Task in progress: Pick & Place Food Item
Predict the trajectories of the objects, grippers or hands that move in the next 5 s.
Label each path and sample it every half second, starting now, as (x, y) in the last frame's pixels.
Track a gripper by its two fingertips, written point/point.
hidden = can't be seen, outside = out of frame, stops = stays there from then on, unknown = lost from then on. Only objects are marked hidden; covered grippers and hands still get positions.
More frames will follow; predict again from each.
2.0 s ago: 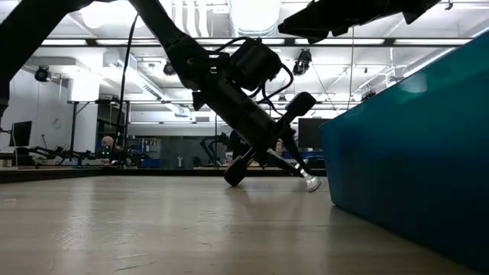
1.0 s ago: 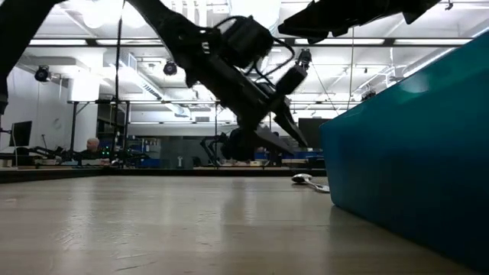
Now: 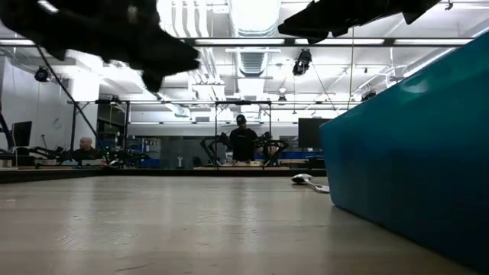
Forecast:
robot's left gripper: (201, 66)/(200, 57) (141, 27)/(134, 20) (118, 58)/(108, 53) (117, 76)/(106, 73) stops
robot's right gripper: (283, 26)/(278, 31) (283, 26)/(278, 31) (283, 26)/(278, 31) (283, 26)/(278, 30) (283, 26)/(278, 31) (280, 24)/(277, 32) (288, 64)/(293, 75) (307, 103)/(317, 109) (286, 140)/(299, 142) (295, 166)/(311, 166) (298, 183)/(313, 182)

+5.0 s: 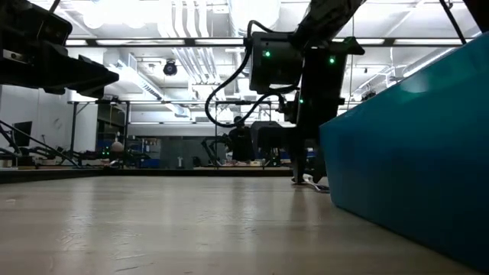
metal spoon: (313, 183) (313, 183) (309, 179) (307, 165) (324, 114) (398, 80) (443, 60) hidden hidden hidden hidden
robot's right gripper: (298, 183)/(313, 182) (300, 184)/(311, 183) (301, 184)/(303, 184) (297, 170)/(299, 170) (316, 110)/(318, 110) (421, 63)/(420, 64) (470, 75)/(468, 75) (474, 128)/(472, 128) (472, 151)/(469, 151) (468, 152)/(453, 150) (466, 150)/(447, 148)

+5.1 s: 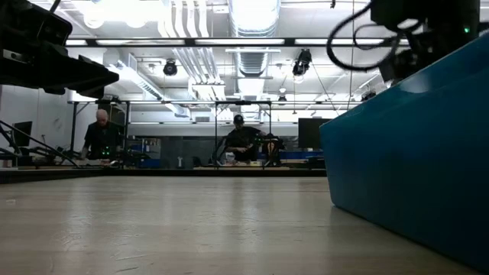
robot's right gripper: (459, 143)/(442, 141) (370, 70)/(364, 72) outside/(320, 5) (357, 38)/(352, 44) (384, 61)/(378, 66) (387, 64)/(386, 65) (388, 62)/(388, 62) stops

